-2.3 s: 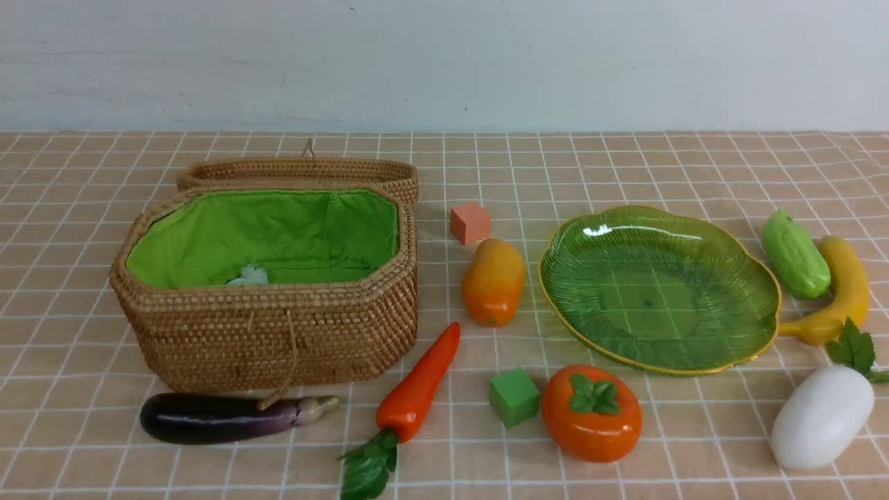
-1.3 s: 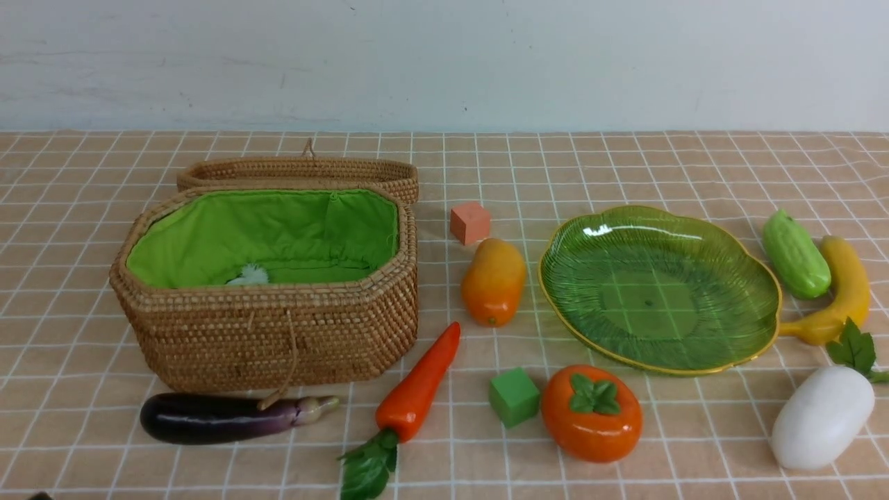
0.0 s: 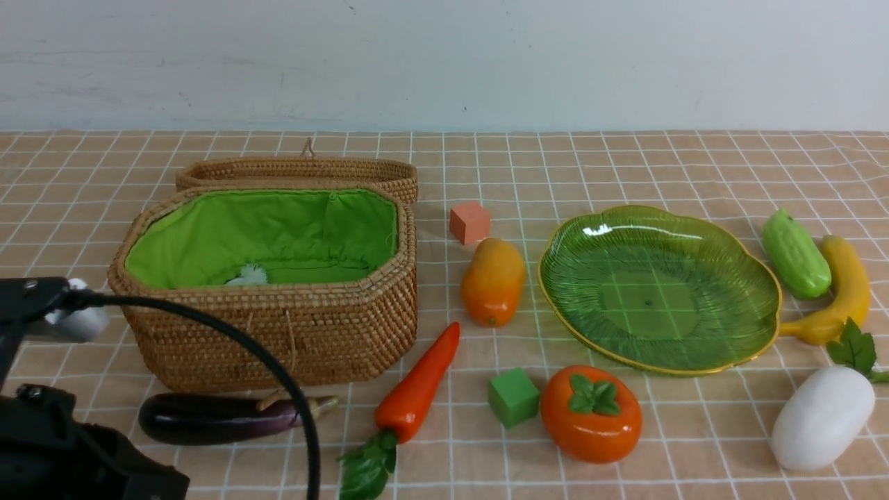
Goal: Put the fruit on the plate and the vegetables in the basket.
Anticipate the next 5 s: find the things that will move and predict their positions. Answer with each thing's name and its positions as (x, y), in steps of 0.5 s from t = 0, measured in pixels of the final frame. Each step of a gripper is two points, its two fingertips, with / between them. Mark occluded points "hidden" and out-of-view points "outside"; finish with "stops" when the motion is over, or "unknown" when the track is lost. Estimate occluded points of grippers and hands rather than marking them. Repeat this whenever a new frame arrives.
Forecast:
purple eggplant: (229, 418) (229, 418) (229, 418) (229, 418) (223, 434) (217, 450) (191, 469) (205, 347) (253, 220) hidden hidden
robot's left gripper: (172, 497)/(172, 497) (239, 479)/(239, 479) (203, 416)/(206, 462) (238, 384)/(242, 452) (243, 403)/(243, 468) (228, 409)/(233, 465) (230, 451)/(235, 494) (185, 400)/(196, 450) (275, 176)/(290, 217) (231, 180)/(284, 232) (442, 412)/(448, 416)

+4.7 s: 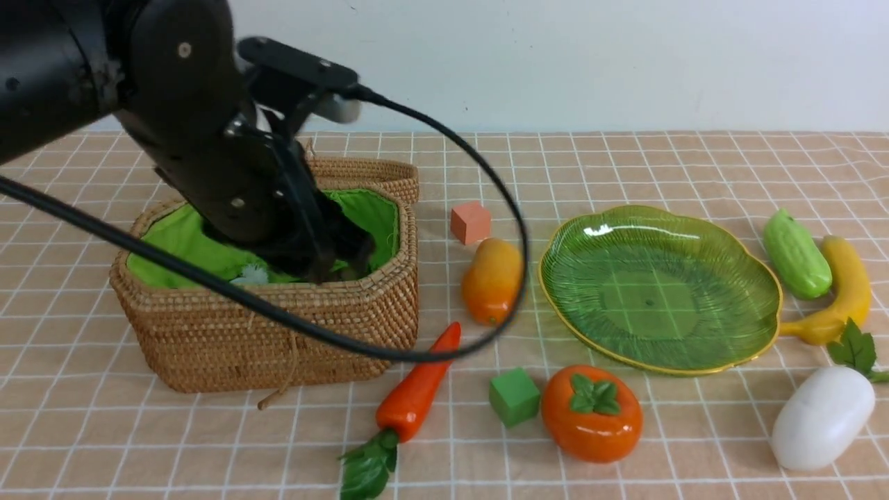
orange carrot with leaves: (406, 407) (407, 407) (408, 408) (416, 412) (409, 382) (262, 222) (276, 263) stops
yellow-orange mango: (493, 282) (493, 282) (493, 282) (493, 282) hidden (493, 282) (493, 282) (493, 282) (490, 280) (486, 271) (654, 296)
robot's left gripper: (295, 265)/(327, 279) (422, 422)/(464, 446) (390, 383)/(439, 418) (398, 408)/(431, 433) (423, 334)/(457, 375) (241, 212)/(253, 252) (232, 191)/(277, 240) (508, 262)/(523, 269) (470, 266)/(524, 294) (462, 267)/(510, 292) (635, 282)/(687, 311)

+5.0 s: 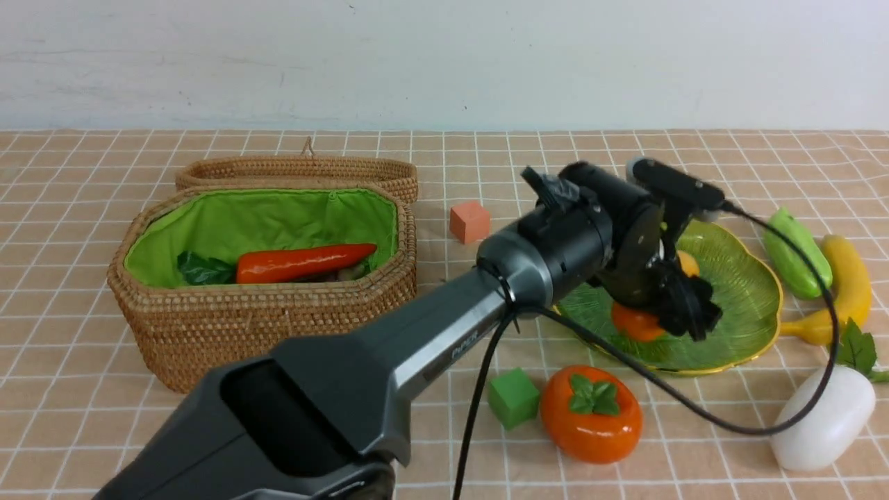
yellow-orange mango: (654, 296) (686, 324) (686, 319) (679, 308) (686, 324) (677, 314) (673, 310) (673, 316) (674, 311) (682, 319) (690, 325)
orange persimmon: (592, 414) (592, 414) (592, 414) (592, 414) (589, 413) (574, 410) (565, 410) (586, 335) (620, 256) (618, 271) (632, 275)
green cube: (514, 397) (514, 397) (514, 397) (514, 397) (512, 397) (501, 394) (494, 392) stops
robot's left gripper: (635, 282)/(687, 311) (629, 234)/(695, 266) (581, 118)/(581, 118) (350, 357)/(350, 357) (295, 415)/(295, 415) (298, 417)/(298, 417) (299, 423)/(299, 423) (303, 418)/(303, 418) (310, 385)/(310, 385) (310, 390)/(310, 390) (309, 392)/(309, 392)
robot's right gripper: outside outside outside (753, 398)/(771, 394) (616, 395)/(671, 420) (560, 401)/(621, 429) (542, 406)/(597, 428) (545, 379)/(594, 390) (598, 251)/(648, 258) (692, 246)/(734, 256) (844, 393)/outside

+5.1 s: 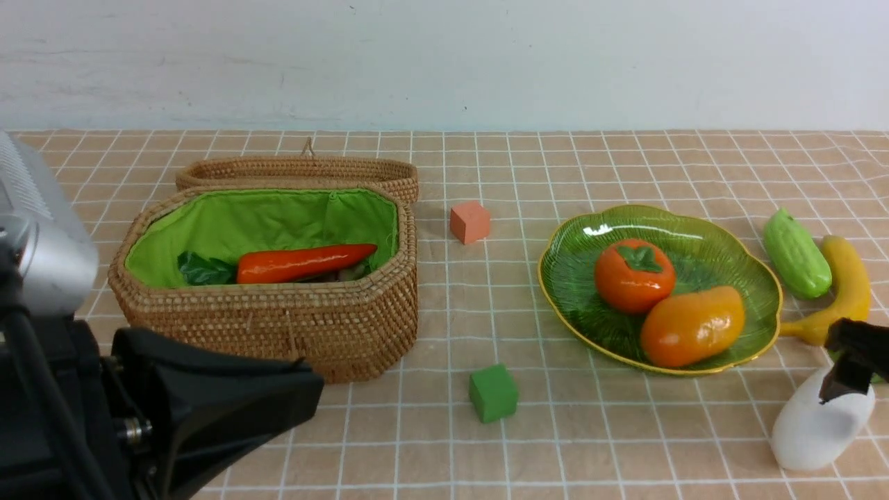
white radish with leaves: (827, 406) (745, 271) (641, 175) (451, 231) (299, 275) stops
yellow banana: (839, 296) (839, 296) (839, 296) (839, 296) (839, 296) (839, 296) (841, 301) (860, 286) (820, 251) (710, 267) (699, 279)
light green gourd: (796, 254) (796, 254) (796, 254) (796, 254) (796, 254) (796, 254) (792, 254) (774, 254) stops
robot's left gripper: (309, 392)/(309, 392) (308, 394)/(308, 394) (221, 317)/(221, 317) (117, 264)/(117, 264) (171, 267)/(171, 267) (217, 300)/(217, 300) stops
robot's right gripper: (824, 390)/outside (805, 439)/(875, 468) (485, 160)/(537, 135) (268, 239)/(305, 188) (559, 101)/(583, 80) outside (821, 309)/(877, 330) (854, 343)/outside (813, 226)/(852, 224) (727, 272)/(776, 252) (770, 225)/(822, 221)

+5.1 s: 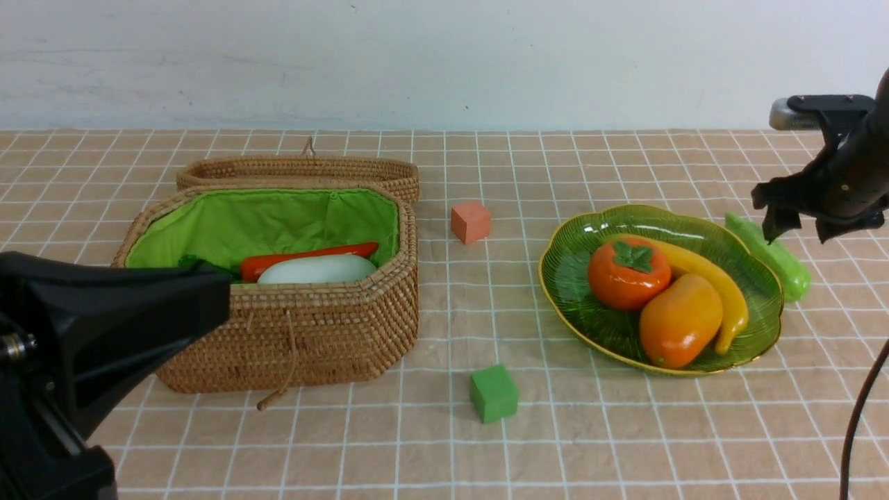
light green gourd: (768, 257) (768, 257) (782, 262) (801, 219) (620, 192) (301, 200) (327, 249) (325, 264) stops
robot's left gripper: (220, 295)/(222, 296) (220, 296)/(223, 298) (221, 298)/(224, 299) (219, 301)/(221, 303) outside outside (5, 221)/(7, 221) (48, 451)/(48, 451) outside outside outside
robot's right gripper: (763, 235)/(813, 234) (743, 240)/(789, 244) (750, 249)/(797, 253) (764, 265)/(805, 267) (422, 107)/(453, 91) (269, 218)/(299, 186) (473, 115)/(507, 97) (824, 350)/(826, 349) outside outside outside

